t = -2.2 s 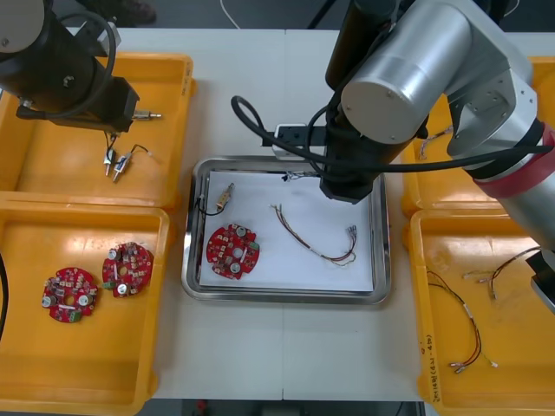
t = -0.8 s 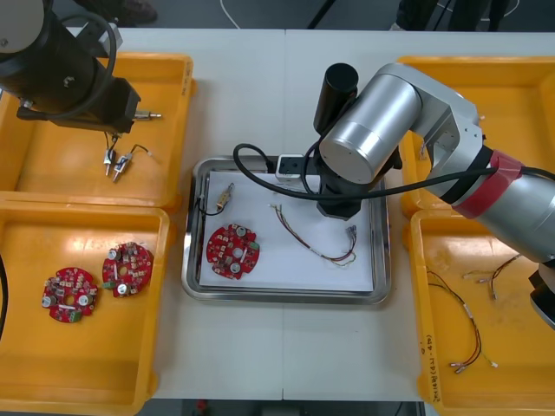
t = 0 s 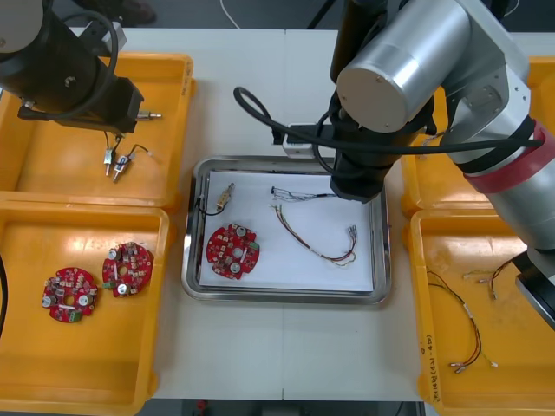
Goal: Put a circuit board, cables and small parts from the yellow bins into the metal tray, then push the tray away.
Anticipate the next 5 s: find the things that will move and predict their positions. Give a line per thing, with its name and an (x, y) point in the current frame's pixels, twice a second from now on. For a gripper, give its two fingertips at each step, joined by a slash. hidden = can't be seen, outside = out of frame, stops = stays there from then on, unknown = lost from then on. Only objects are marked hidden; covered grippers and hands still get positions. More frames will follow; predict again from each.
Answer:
small silver solenoid: (120, 121) (168, 144) (201, 169) (227, 192) (242, 205) stops
robot's left gripper: (130, 130)/(120, 129) (175, 152)/(165, 151) (227, 185)/(218, 183) (247, 204)/(238, 201) (249, 208)/(240, 206) (257, 210)/(233, 204) (246, 198)/(218, 193) (199, 169)/(170, 168) (142, 154)/(111, 156) (81, 174)/(49, 178) (40, 206)/(6, 210)
robot's right gripper: (345, 196)/(350, 169) (356, 156)/(367, 128) (399, 162)/(422, 143) (455, 164)/(484, 156) (503, 189)/(534, 190) (517, 216)/(549, 218) (532, 227)/outside (533, 231)/outside (519, 228)/(552, 228) (447, 233)/(474, 223) (382, 252)/(403, 231)

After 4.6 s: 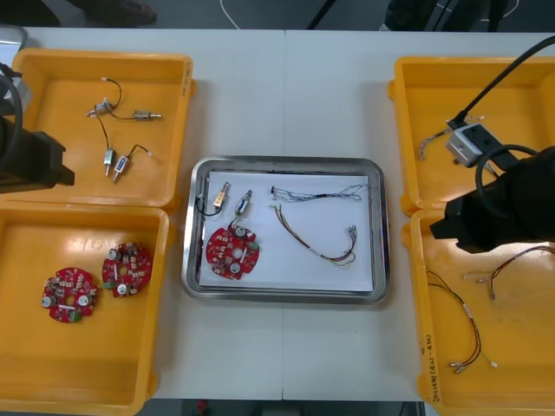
metal tray with white liner: (286, 230) (286, 230) (286, 230) (286, 230) (286, 230) (286, 230) (286, 230) (286, 230) (286, 227) (286, 222) (283, 210)
grey wire bundle: (317, 193) (317, 193) (317, 193) (317, 193) (317, 193) (317, 193) (317, 193) (317, 193) (317, 191) (317, 187) (314, 176)
small silver solenoid: (242, 205) (242, 205) (242, 205) (242, 205) (242, 205) (242, 205) (242, 205) (242, 205) (242, 203) (242, 199) (241, 189)
small brass-coloured solenoid: (219, 198) (219, 198) (219, 198) (219, 198) (219, 198) (219, 198) (219, 198) (219, 198) (219, 196) (219, 193) (218, 183)
round red circuit board: (232, 251) (232, 251) (232, 251) (232, 251) (232, 251) (232, 251) (232, 251) (232, 251) (232, 249) (232, 245) (232, 234)
multicoloured cable: (317, 242) (317, 242) (317, 242) (317, 242) hidden (317, 242) (317, 242) (317, 242) (317, 239) (317, 235) (315, 223)
robot's left gripper: (70, 181)/(37, 185) (39, 212)/(4, 216) (34, 247)/outside (34, 248)/outside (32, 247)/outside (35, 239)/(1, 240) stops
robot's right gripper: (434, 232)/(460, 220) (371, 260)/(391, 237) (330, 295)/(343, 265) (301, 309)/(310, 277) (288, 316)/(290, 283) (284, 319)/(283, 288) (282, 308)/(282, 278) (283, 307)/(284, 278) (286, 300)/(286, 288) (286, 295)/(286, 286) (285, 283)/(285, 274)

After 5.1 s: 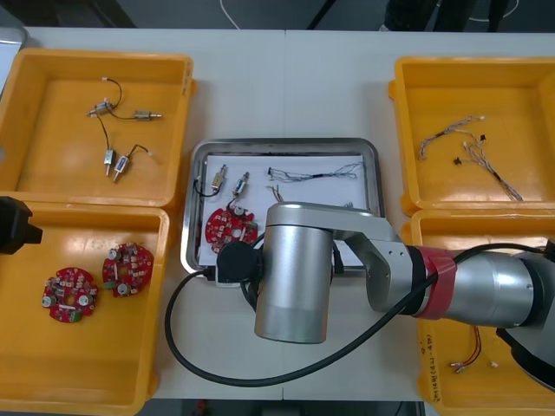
metal tray with white liner: (283, 206) (283, 190) (285, 172) (292, 152) (296, 133) (293, 118) (289, 106) (291, 97) (295, 93) stops
grey wire bundle: (313, 173) (313, 158) (314, 143) (320, 124) (324, 107) (320, 94) (316, 81) (317, 72) (319, 68) (320, 67) hidden
small silver solenoid: (240, 186) (241, 173) (242, 156) (249, 136) (254, 120) (251, 106) (247, 94) (250, 84) (253, 80) (254, 79) hidden
small brass-coloured solenoid: (218, 180) (218, 167) (221, 151) (227, 131) (232, 114) (230, 101) (226, 90) (229, 80) (231, 76) stops
round red circuit board: (232, 231) (233, 215) (235, 198) (241, 176) (245, 158) (243, 143) (240, 130) (242, 121) (246, 117) (248, 116) hidden
multicoloured cable: (314, 219) (315, 203) (315, 186) (321, 166) (324, 148) (321, 132) (317, 118) (318, 109) (321, 105) stops
robot's right gripper: (285, 278)/(285, 270) (286, 260)/(286, 252) (287, 241)/(287, 234) (292, 218)/(292, 211) (299, 197)/(299, 191) (295, 179)/(295, 172) (291, 163)/(291, 157) (292, 152)/(292, 146) (296, 149)/(296, 143) (297, 157)/(297, 132) (301, 162)/(301, 134)

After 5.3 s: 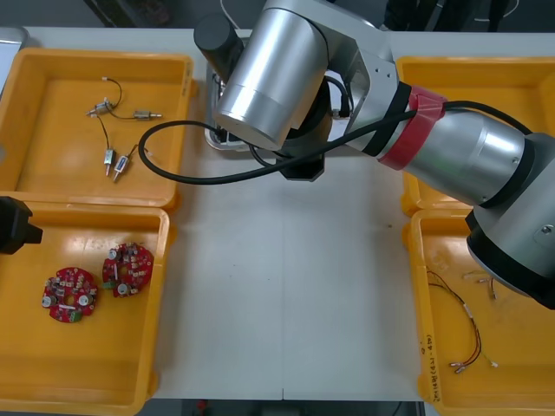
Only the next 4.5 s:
robot's right gripper: (305, 168)/(307, 139) (305, 166)/(310, 135) (339, 171)/(355, 143) (385, 171)/(412, 155) (448, 177)/(478, 170) (499, 213)/(529, 211) (521, 236)/(553, 236) (527, 245)/outside stops

